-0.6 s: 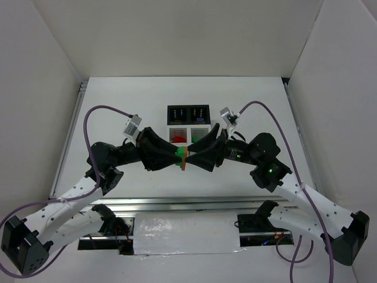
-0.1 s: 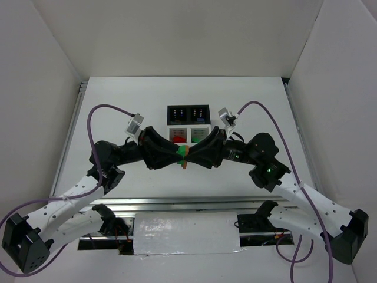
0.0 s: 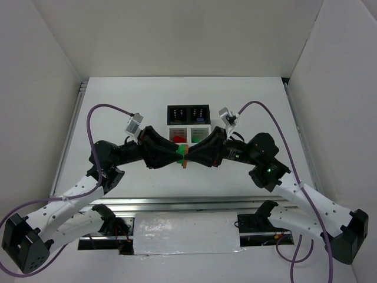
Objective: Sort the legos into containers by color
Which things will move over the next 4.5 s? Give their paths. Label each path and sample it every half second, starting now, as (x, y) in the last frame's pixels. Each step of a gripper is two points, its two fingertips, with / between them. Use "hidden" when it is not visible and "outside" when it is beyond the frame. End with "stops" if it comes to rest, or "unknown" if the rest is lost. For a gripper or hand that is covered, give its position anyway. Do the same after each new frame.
green lego brick: (181, 154) (178, 151) (172, 148) (155, 143) (150, 149) (157, 146) (194, 132) (203, 131) (199, 139) (198, 139)
flat orange lego plate: (186, 156) (191, 152) (194, 144) (183, 113) (176, 110) (176, 117) hidden hidden hidden (176, 119)
robot's left gripper: (183, 149)/(182, 156) (182, 152)/(182, 159) (175, 142)/(177, 148) (154, 136)/(159, 141) (149, 145)/(155, 150) (153, 144)/(159, 147) (195, 131)/(201, 133) (202, 125)/(210, 128) (189, 124)/(204, 128) (100, 128)/(124, 118)
robot's right gripper: (184, 154)/(185, 151) (188, 160)/(189, 154) (196, 142)/(199, 138) (183, 105)/(189, 105) (175, 104)/(182, 104) (174, 105)/(190, 104) (247, 110)/(265, 119) (249, 124)/(268, 133) (247, 127)/(266, 134) (270, 143)/(291, 146)

